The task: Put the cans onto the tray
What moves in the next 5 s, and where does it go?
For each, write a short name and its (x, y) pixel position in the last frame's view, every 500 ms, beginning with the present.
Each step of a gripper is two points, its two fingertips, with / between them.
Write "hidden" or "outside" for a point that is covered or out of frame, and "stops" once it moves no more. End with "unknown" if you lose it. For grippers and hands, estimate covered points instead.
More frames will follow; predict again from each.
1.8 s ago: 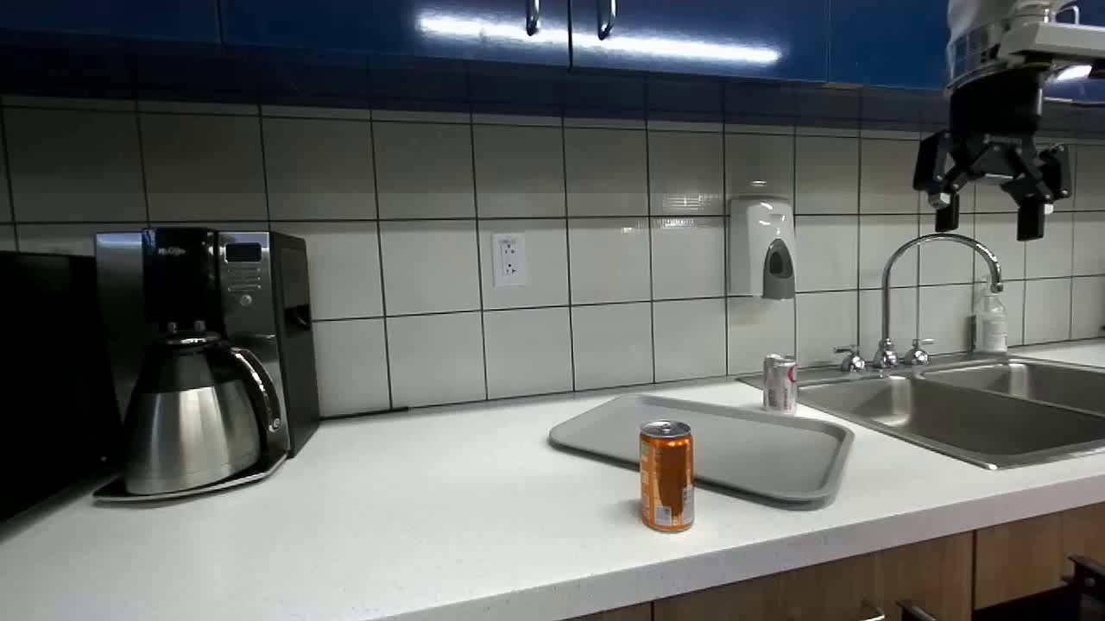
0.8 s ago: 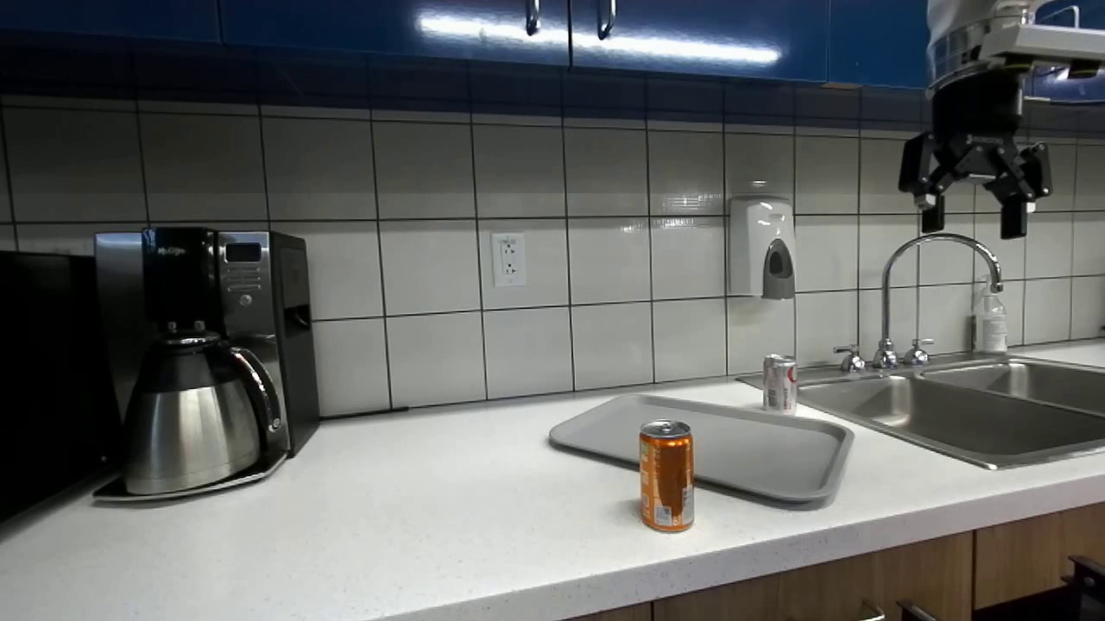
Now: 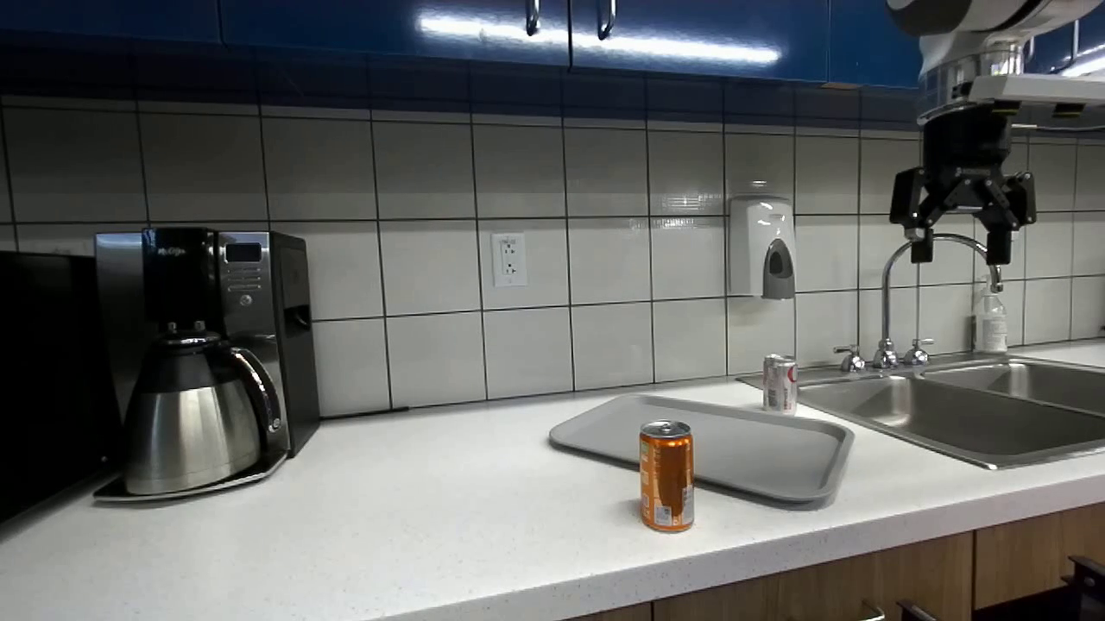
gripper: (994, 264)/(927, 262) (981, 290)/(917, 291) (968, 314)/(906, 317) (956, 331)/(897, 336) (944, 345)/(888, 351) (920, 353)/(868, 359) (897, 359)/(847, 365) (876, 364)/(827, 369) (864, 370)/(815, 376) (856, 374)/(806, 380) (842, 374)/(794, 380)

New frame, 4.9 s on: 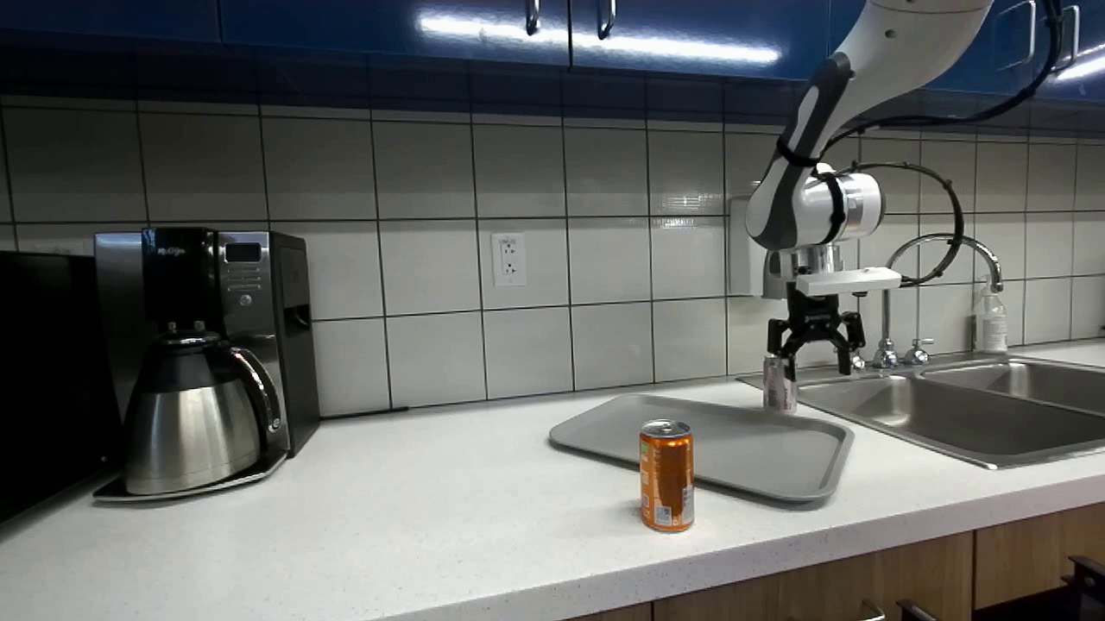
silver soda can: (780, 383) (780, 383) (780, 383) (780, 383) (780, 383) (780, 383) (780, 383) (780, 380) (779, 355) stops
gripper: (844, 374)/(795, 380) (833, 375)/(785, 381) (820, 376)/(775, 382) (810, 379)/(765, 385) (804, 379)/(760, 385) (801, 381)/(759, 387) (794, 384)/(764, 389) (795, 382)/(765, 386) (794, 357)/(763, 361) stops

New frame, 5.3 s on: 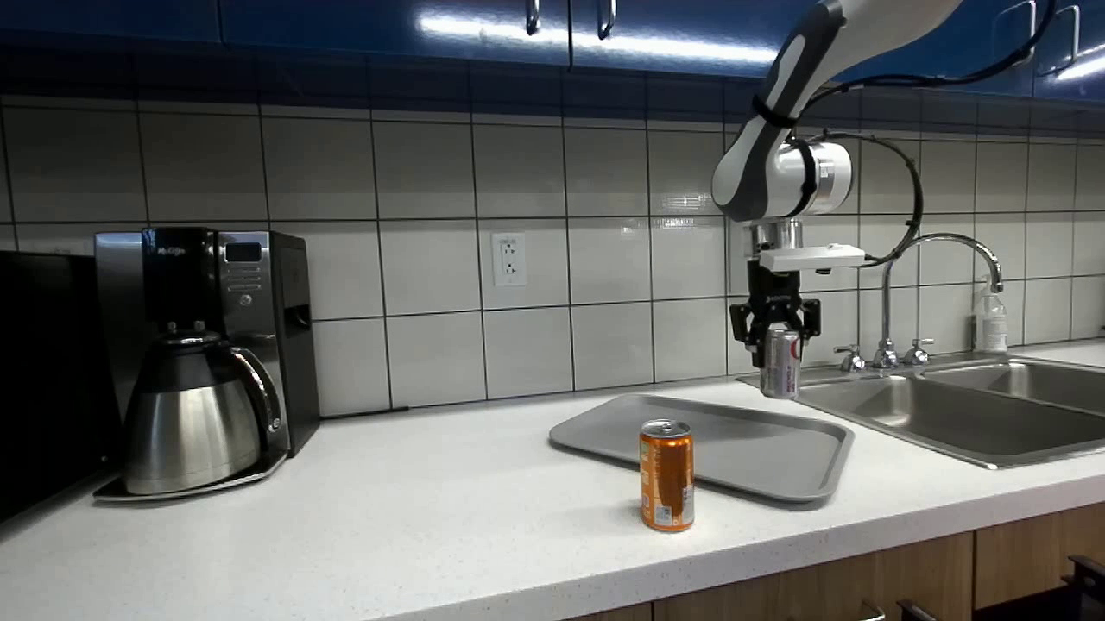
silver soda can: (780, 362) (780, 378) (789, 394) (797, 406) (800, 411) stops
gripper: (795, 364)/(762, 368) (793, 379)/(761, 384) (801, 394)/(770, 401) (808, 404)/(776, 412) (814, 394)/(770, 405) (809, 368)/(764, 379) (810, 352)/(765, 361) (811, 352)/(766, 362) (768, 342)/(724, 355) (714, 337)/(668, 351) (681, 343)/(636, 355)

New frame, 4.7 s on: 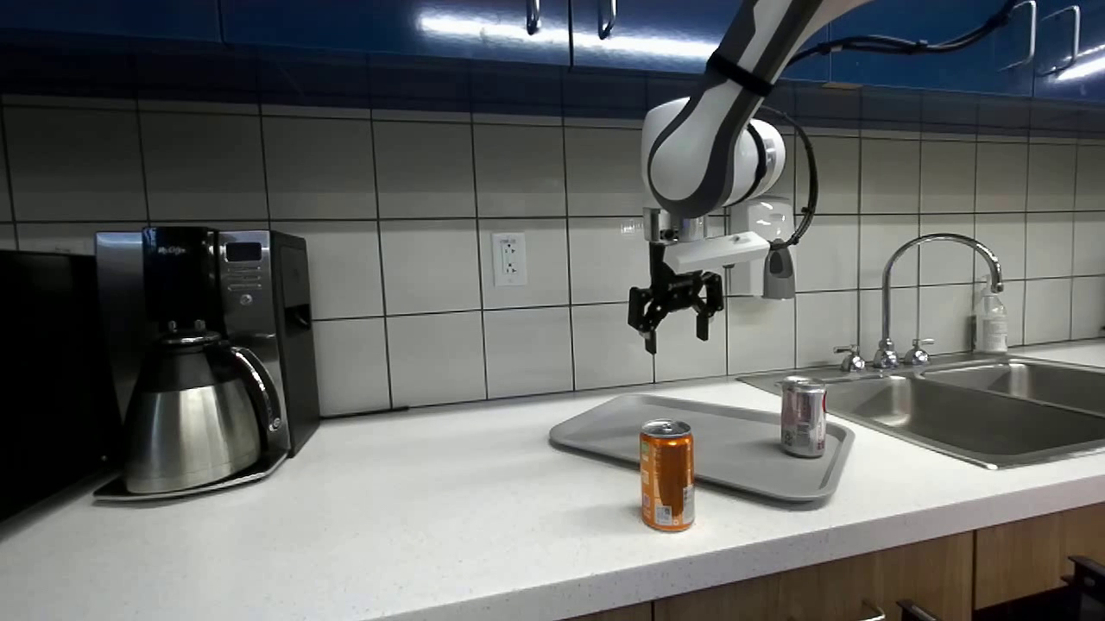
gripper: (699, 338)/(654, 352) (670, 347)/(624, 359) (653, 351)/(608, 363) (638, 363)/(595, 376) (643, 376)/(602, 389) (650, 388)/(614, 403) (652, 402)/(618, 421) (668, 420)/(637, 441) (678, 430)/(649, 453) (683, 436)/(656, 460) (684, 440)/(659, 464)

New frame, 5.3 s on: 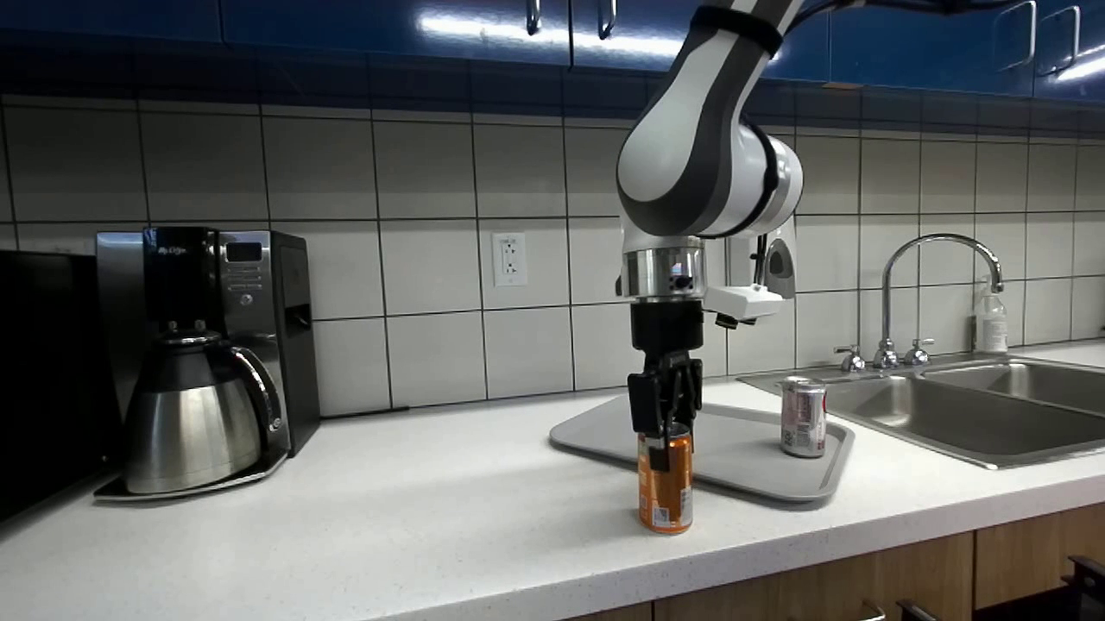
orange soda can: (665, 478) (664, 476) (649, 454) (648, 432) (654, 411) (672, 406) (675, 419) stops
gripper: (681, 451)/(663, 467) (681, 450)/(663, 466) (666, 431)/(648, 445) (657, 409)/(639, 422) (669, 391)/(652, 403) (687, 387)/(670, 399) (690, 398)/(673, 411) (689, 404)/(670, 418) (687, 390)/(660, 408) (682, 378)/(653, 394) (686, 352)/(655, 367)

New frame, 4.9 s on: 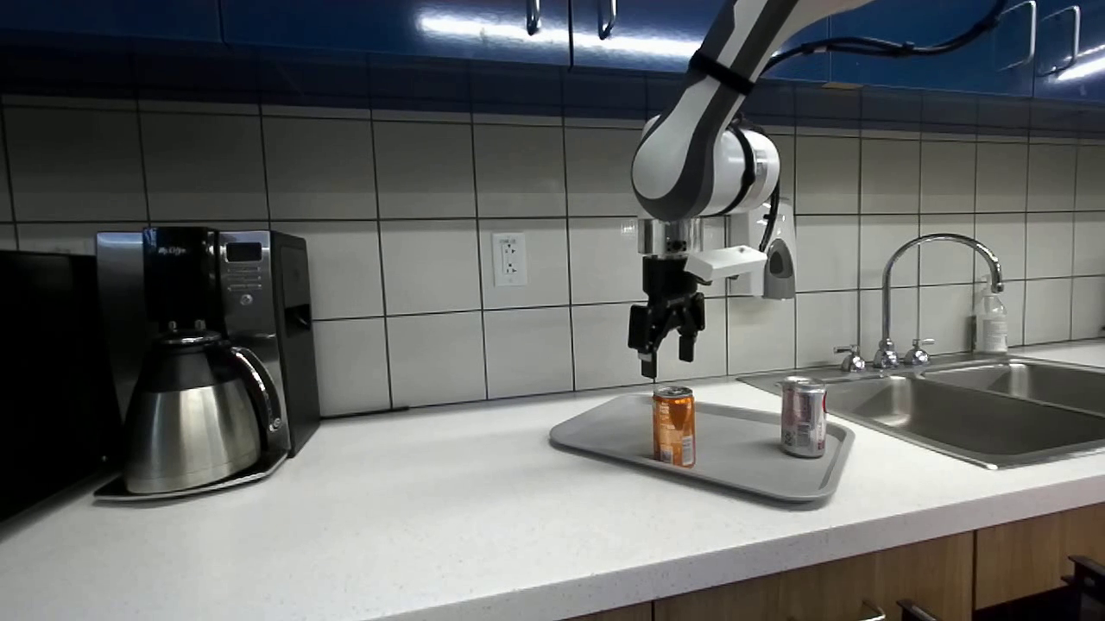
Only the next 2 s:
gripper: (683, 360)/(652, 376) (700, 330)/(666, 346) (723, 309)/(686, 325) (736, 294)/(698, 311) (748, 277)/(708, 295)

